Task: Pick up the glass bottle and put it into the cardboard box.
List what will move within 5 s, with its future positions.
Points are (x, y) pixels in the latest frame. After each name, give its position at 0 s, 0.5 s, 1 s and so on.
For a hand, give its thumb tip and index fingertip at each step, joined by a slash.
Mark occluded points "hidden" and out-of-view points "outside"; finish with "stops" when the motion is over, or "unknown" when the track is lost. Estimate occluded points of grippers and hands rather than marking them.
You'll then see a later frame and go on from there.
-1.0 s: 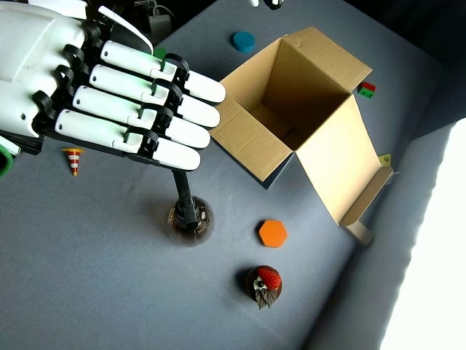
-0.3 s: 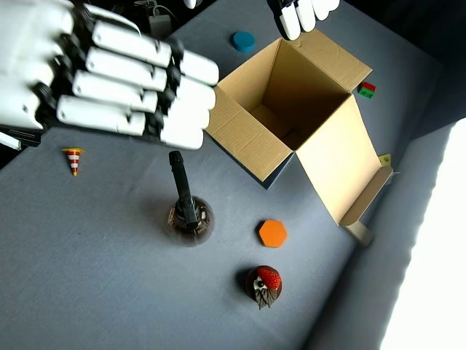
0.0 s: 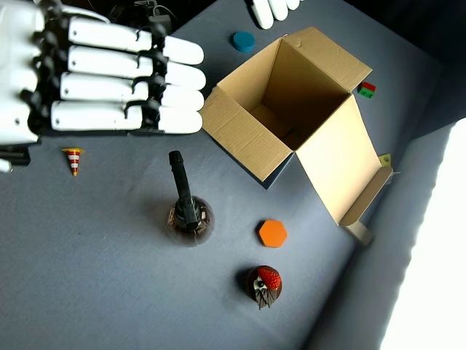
glass spray bottle with black nozzle: (188, 209) (188, 209) (188, 209) (188, 209) (188, 209) (188, 209) (188, 209) (188, 209) (187, 210) (180, 215) (179, 201)
left robot hand: (111, 26)/(203, 55) (114, 100)/(214, 110) (116, 175)/(226, 166) (132, 186)/(237, 177) (147, 196)/(248, 188) (162, 207)/(259, 199) (166, 203)/(261, 194) (168, 203)/(263, 195) (171, 203)/(244, 201) (168, 202)/(208, 204) (161, 176)/(203, 174)
right robot hand: (169, 0)/(267, 28) (149, 4)/(239, 31) (130, 8)/(211, 33) (129, 29)/(207, 52) (129, 49)/(203, 71) (128, 70)/(199, 90) (136, 77)/(205, 96) (141, 82)/(207, 100) stops

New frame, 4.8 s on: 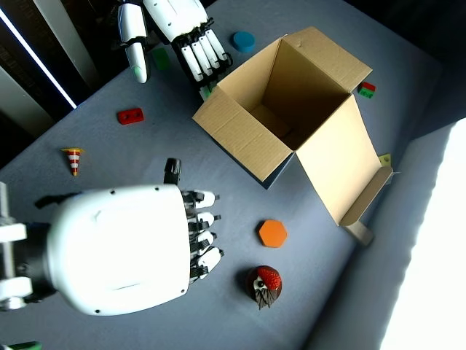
glass spray bottle with black nozzle: (172, 219) (189, 174) (206, 129) (239, 95) (279, 73) (279, 83) (277, 92) (275, 96) (281, 101) (288, 103) (289, 102)
left robot hand: (158, 202)/(199, 201) (167, 138)/(209, 134) (175, 73)/(220, 67) (211, 39)/(255, 33) (261, 27)/(301, 23) (268, 44)/(307, 37) (271, 59)/(309, 50) (270, 64)/(331, 46) (278, 63)/(341, 48) (264, 55)/(324, 48) (211, 63)/(256, 71)

